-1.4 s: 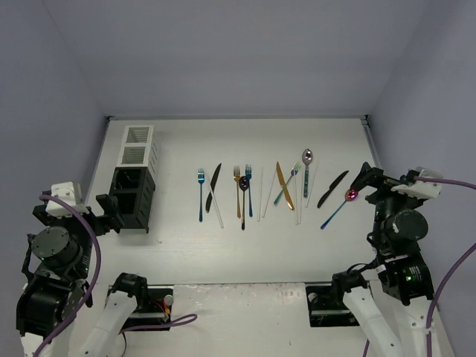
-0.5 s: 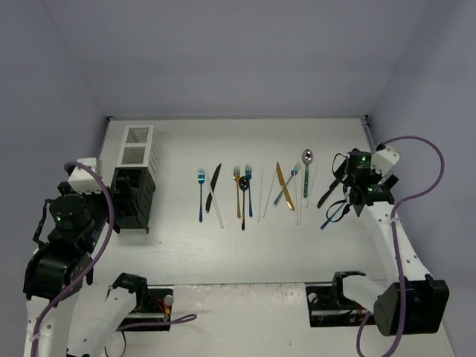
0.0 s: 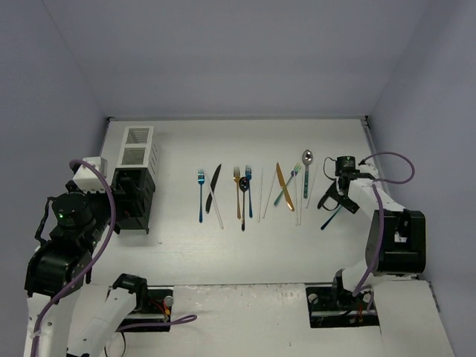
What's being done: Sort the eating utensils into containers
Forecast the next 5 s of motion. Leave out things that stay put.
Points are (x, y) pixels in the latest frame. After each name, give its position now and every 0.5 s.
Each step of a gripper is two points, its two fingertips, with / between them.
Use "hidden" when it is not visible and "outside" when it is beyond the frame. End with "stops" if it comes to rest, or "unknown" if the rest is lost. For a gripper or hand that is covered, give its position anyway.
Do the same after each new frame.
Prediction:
iridescent spoon with blue handle: (340, 208) (334, 203) (327, 199) (313, 194) (268, 187) (241, 182) (238, 183) (219, 176) hidden hidden hidden
robot's left gripper: (111, 191)/(145, 189) (112, 191)/(146, 189) (115, 191)/(149, 190) (134, 181)/(165, 185) (185, 157)/(207, 163) (220, 158)/(239, 166) (222, 155)/(226, 156) (212, 154)/(215, 155) (127, 110)/(130, 110) (109, 94)/(112, 94) (121, 116)/(124, 116)
robot's right gripper: (336, 198)/(350, 209) (338, 207)/(344, 211) (340, 205)/(342, 206) (313, 170)/(315, 171) (251, 174)/(253, 173) (234, 180)/(236, 178) (231, 180)/(233, 178) (220, 186)/(244, 166) (251, 182)/(279, 168) (255, 198)/(282, 185) (259, 195)/(287, 185)

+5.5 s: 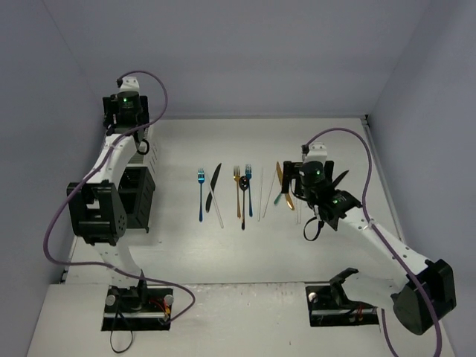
silver spoon with green handle: hidden (306, 173) (306, 173) (307, 170) (297, 158) (261, 159) (251, 165) (247, 164) (200, 145) (152, 130) (126, 121)
robot's left gripper: (113, 119)/(136, 118) (115, 120)/(144, 114) (146, 184)/(173, 182) (151, 189)/(176, 187) (168, 180)/(192, 179) (214, 155)/(237, 161) (227, 141)/(246, 145) (237, 143)/(240, 144) (173, 123)/(176, 123) (112, 102)/(115, 101) (112, 106)/(118, 105)
robot's right gripper: (286, 179)/(315, 179) (300, 173)/(316, 176) (304, 175)/(310, 177) (307, 173)/(310, 174) (302, 162)/(306, 162) (262, 156)/(265, 154) (249, 170)/(252, 167) (247, 170)/(253, 166) (249, 178)/(274, 162) (257, 178)/(282, 164) (257, 183)/(281, 170)

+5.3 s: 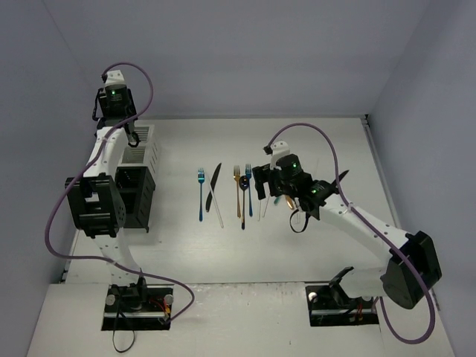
black spoon: (243, 202) (243, 202) (243, 202) (243, 202) (243, 202) (243, 202) (245, 202) (247, 201) (243, 188) (218, 165) hidden
robot's left gripper: (114, 116)/(127, 113) (137, 109)/(162, 105) (219, 170)/(239, 174) (241, 173)/(251, 178) (238, 182)/(245, 185) (240, 178)/(247, 182) (243, 181)/(247, 183) (246, 182)/(247, 182) (244, 162)/(245, 163) (204, 133)/(206, 134) (108, 93)/(110, 93)
robot's right gripper: (256, 186)/(279, 178) (258, 190)/(271, 188) (285, 193)/(297, 196) (299, 189)/(312, 192) (297, 191)/(309, 193) (296, 193)/(308, 194) (296, 193)/(308, 195) (296, 194)/(308, 196) (295, 194)/(307, 196) stops

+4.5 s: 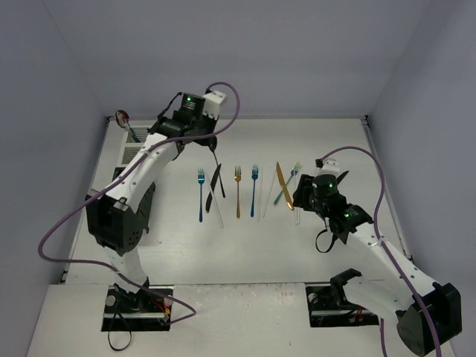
black spoon: (218, 165) hidden hidden hidden hidden hidden (126, 126) stops
black knife: (332, 189) (332, 189) (332, 189) (332, 189) (332, 189) (332, 189) (332, 189) (332, 189) (332, 189) (332, 189) (317, 183)
robot's left gripper: (210, 137)/(212, 138) (110, 94)/(113, 94) (107, 90)/(109, 90) (116, 115)/(118, 114) (107, 112)/(126, 109) (141, 136)/(170, 135) (159, 191)/(185, 192) (159, 194)/(184, 195) (158, 194)/(184, 195) (159, 190)/(185, 191) (170, 186)/(195, 188)
robot's right gripper: (294, 194)/(307, 196) (292, 195)/(305, 196) (289, 196)/(301, 197) (293, 195)/(306, 196) (302, 195)/(317, 198) (325, 185)/(341, 194) (327, 188)/(340, 196) (326, 186)/(335, 192) (327, 186)/(335, 192) (329, 190)/(332, 192) (323, 191)/(326, 192)

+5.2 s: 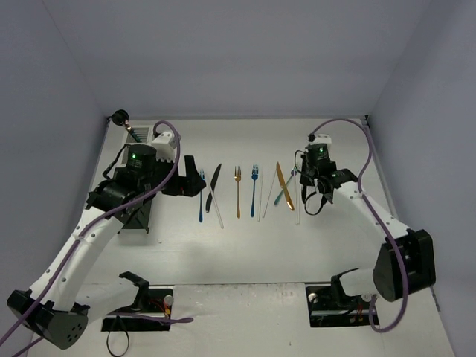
black knife: (306, 178) (264, 183) (236, 184) (223, 174) (164, 146) (121, 129) (123, 143) (124, 146) stops
robot's left gripper: (181, 180)/(205, 183) (211, 166)/(231, 167) (218, 167)/(233, 164) (230, 164)/(232, 164) (175, 134)/(177, 134) (111, 120)/(113, 120) (115, 131)/(119, 130) (106, 144)/(125, 134) (136, 165)/(158, 159) (146, 191)/(167, 186) (149, 191)/(170, 187)
robot's right gripper: (305, 176)/(308, 176) (244, 190)/(247, 187) (237, 188)/(240, 186) (233, 187)/(238, 182) (240, 186)/(262, 172) (266, 182)/(290, 173) (270, 185)/(294, 178) (283, 183)/(302, 183) (276, 176)/(287, 175) (274, 184)/(286, 182) (277, 189)/(289, 187)

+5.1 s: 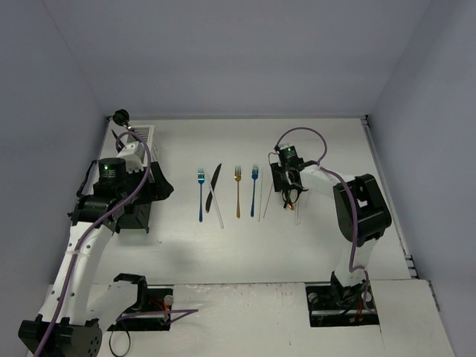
gold knife: (284, 186) (285, 186) (286, 186) (286, 186) (286, 186) (286, 186) (286, 186) (285, 185) (262, 179) (229, 180) (224, 184)
robot's left gripper: (150, 192)/(171, 188) (153, 192)/(174, 189) (155, 193)/(175, 189) (158, 193)/(178, 189) (161, 193)/(181, 190) (161, 193)/(182, 190) (163, 193)/(184, 190) (171, 184)/(192, 183) (187, 178)/(206, 175) (203, 166)/(220, 162) (217, 165)/(219, 164)
robot's right gripper: (278, 189)/(288, 187) (283, 191)/(289, 190) (282, 187)/(289, 186) (282, 187)/(288, 186) (282, 187)/(288, 186) (283, 188)/(288, 187) (285, 189)/(288, 188) (285, 189)/(288, 188) (258, 184)/(261, 183) (228, 187)/(231, 185) (224, 187)/(227, 185)

